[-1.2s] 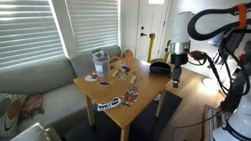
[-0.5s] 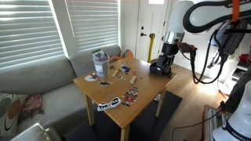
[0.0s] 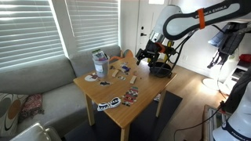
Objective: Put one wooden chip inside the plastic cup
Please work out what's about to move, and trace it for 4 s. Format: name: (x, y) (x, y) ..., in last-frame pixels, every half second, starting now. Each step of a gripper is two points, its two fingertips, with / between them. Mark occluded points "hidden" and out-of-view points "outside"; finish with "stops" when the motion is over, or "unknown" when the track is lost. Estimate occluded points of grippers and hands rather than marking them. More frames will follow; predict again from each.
small wooden block: (133, 80) (133, 80) (133, 80) (133, 80) (133, 80) (131, 74) (125, 67) (111, 54) (102, 55)
gripper: (149, 66)/(138, 65) (146, 69)/(134, 67) (144, 72)/(132, 70) (141, 77)/(129, 75) (137, 80)/(130, 79) (133, 75)/(129, 74) (126, 67)/(122, 66) (111, 50)/(107, 50) (102, 43)/(97, 43)

